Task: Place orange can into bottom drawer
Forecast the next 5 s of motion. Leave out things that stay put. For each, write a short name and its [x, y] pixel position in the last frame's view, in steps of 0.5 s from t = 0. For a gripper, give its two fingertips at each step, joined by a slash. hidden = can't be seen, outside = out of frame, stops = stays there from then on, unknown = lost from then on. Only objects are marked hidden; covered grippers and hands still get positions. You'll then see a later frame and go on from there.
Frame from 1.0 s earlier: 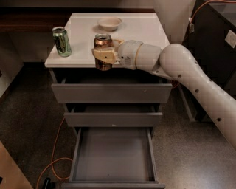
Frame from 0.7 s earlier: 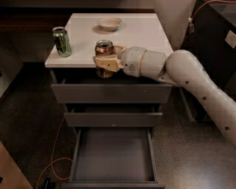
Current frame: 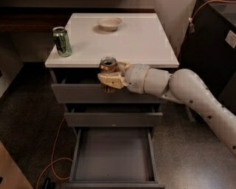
orange can: [109, 75] [109, 85] [110, 92] [110, 99] [110, 108] [110, 118] [110, 128] [110, 130] [110, 132] [111, 138] [110, 143]
robot gripper: [98, 76]/[104, 63] [100, 86]/[105, 73] [101, 94]/[105, 80] [101, 101]/[106, 87] [102, 110]/[106, 97] [102, 120]/[106, 107] [103, 131]/[107, 117] [103, 133]/[107, 120] [103, 135]/[107, 122] [104, 140]/[108, 128] [104, 146]/[107, 133]

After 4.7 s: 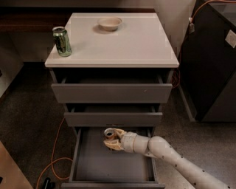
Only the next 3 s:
orange can: [111, 139] [110, 145] [108, 148] [107, 149] [106, 151] [105, 151] [104, 151]
robot gripper: [104, 142]/[108, 129] [103, 148]/[107, 136] [103, 151]/[105, 139] [102, 153]/[104, 141] [101, 154]/[103, 144] [100, 154]/[102, 143] [99, 154]/[101, 144]

